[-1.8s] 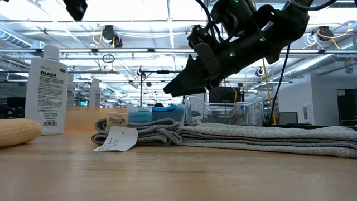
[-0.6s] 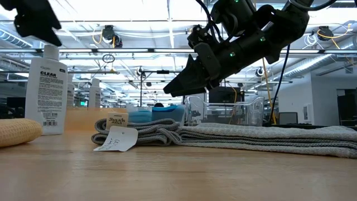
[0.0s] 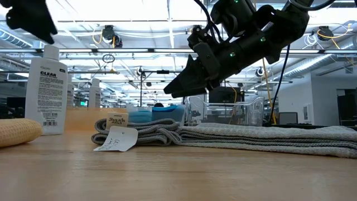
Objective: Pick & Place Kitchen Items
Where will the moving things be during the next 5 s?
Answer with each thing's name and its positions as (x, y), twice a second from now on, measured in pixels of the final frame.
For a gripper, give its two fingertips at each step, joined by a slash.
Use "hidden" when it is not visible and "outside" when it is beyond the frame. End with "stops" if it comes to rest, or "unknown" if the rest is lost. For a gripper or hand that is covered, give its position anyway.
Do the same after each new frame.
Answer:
white CLEAR bottle: (47, 94) (47, 94) (47, 94) (47, 94) (47, 94) (47, 94) (64, 88) (89, 85) (117, 90) (125, 93) (118, 95)
robot's left gripper: (54, 43)/(57, 34) (48, 47)/(50, 41) (46, 49)/(48, 41) (42, 62)/(47, 57) (44, 70)/(48, 68) (46, 74)/(52, 76) (52, 73)/(54, 74) (98, 64)/(98, 64) (124, 76)/(123, 74) (128, 81)/(126, 79) (126, 66)/(124, 62)
robot's right gripper: (171, 90)/(177, 94) (170, 89)/(177, 94) (170, 89)/(177, 94) (170, 89)/(177, 93) (170, 89)/(177, 93) (170, 89)/(177, 93) (170, 89)/(177, 93) (169, 87)/(176, 92) (169, 86)/(176, 91) (168, 85)/(175, 90) (166, 81)/(174, 86)

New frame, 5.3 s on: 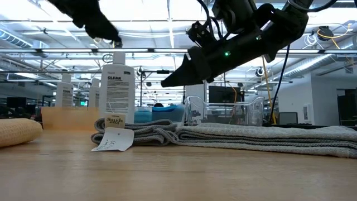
white CLEAR bottle: (117, 95) (117, 95) (116, 95) (116, 95) (115, 94) (115, 94) (115, 93) (115, 93) (115, 92) (119, 65) (118, 63)
robot's left gripper: (120, 42)/(118, 36) (103, 24)/(101, 14) (109, 35)/(108, 26) (119, 38)/(117, 28) (121, 52)/(117, 43) (126, 51)/(126, 45) (126, 66)/(124, 60) (125, 60)/(122, 54) (126, 60)/(124, 57) (124, 36)/(124, 32) (114, 22)/(117, 19)
robot's right gripper: (168, 83)/(176, 83) (157, 100)/(164, 102) (122, 109)/(129, 112) (123, 112)/(125, 113) (124, 113)/(125, 113) (125, 116)/(125, 116) (124, 116)/(125, 116) (124, 116)/(125, 116) (124, 116)/(125, 117) (129, 88)/(135, 94) (135, 97)/(143, 104)

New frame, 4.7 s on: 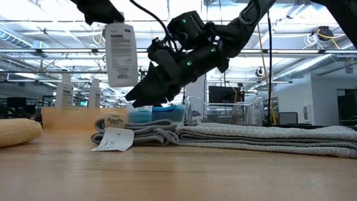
white CLEAR bottle: (121, 51) (115, 71) (110, 90) (111, 97) (114, 100) (118, 104) stops
robot's left gripper: (123, 25)/(124, 21) (108, 26)/(112, 25) (109, 62)/(114, 61) (119, 78)/(124, 78) (120, 83)/(126, 83) (117, 76)/(127, 75) (107, 51)/(114, 46) (92, 49)/(95, 41) (93, 54)/(90, 45) stops
robot's right gripper: (135, 97)/(142, 104) (135, 96)/(142, 103) (133, 92)/(140, 100) (133, 92)/(140, 100) (133, 92)/(140, 100) (133, 92)/(140, 99) (134, 93)/(141, 100) (140, 81)/(147, 90) (175, 56)/(177, 72) (177, 51)/(177, 70) (206, 43)/(194, 72)

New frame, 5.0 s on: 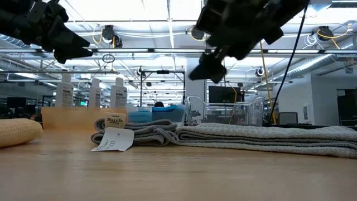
light gray folded towel: (267, 139) (266, 139) (265, 139) (249, 136) (240, 135) (242, 138) (243, 139) (243, 139) (233, 131) (217, 116) (201, 102)
robot's right gripper: (206, 43)/(194, 72) (237, 60)/(225, 82) (256, 117)/(228, 118) (222, 130)/(221, 130) (228, 131)/(228, 131) (212, 101)/(207, 103) (211, 89)/(206, 91) (204, 117)/(203, 124) (219, 132)/(214, 139) (218, 132)/(218, 132) (202, 75)/(202, 75)

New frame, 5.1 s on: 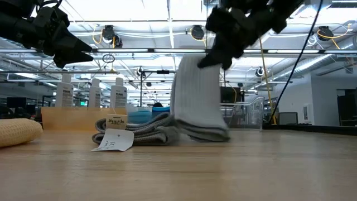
light gray folded towel: (197, 99) (200, 73) (211, 82) (207, 95) (199, 101) (202, 107) (211, 113) (220, 117) (230, 121) stops
robot's right gripper: (201, 65)/(201, 65) (218, 41)/(218, 41) (229, 58)/(229, 58) (208, 72)/(209, 72) (197, 70)/(197, 70) (211, 83)/(211, 83) (229, 90)/(229, 90) (244, 96)/(244, 96) (239, 100)/(245, 97) (225, 96)/(233, 94) (192, 79)/(198, 82)

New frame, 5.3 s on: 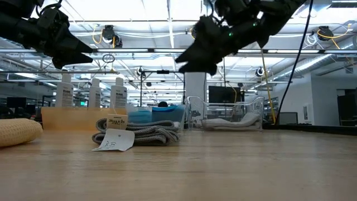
teal folded towel: hidden hidden hidden hidden hidden hidden hidden (324, 136) (292, 135) (287, 133) (281, 131)
robot's right gripper: (179, 61)/(182, 68) (238, 24)/(223, 50) outside outside outside outside outside (296, 123)/(296, 123) (235, 92)/(235, 92) (312, 120)/(312, 120) (271, 118)/(271, 118)

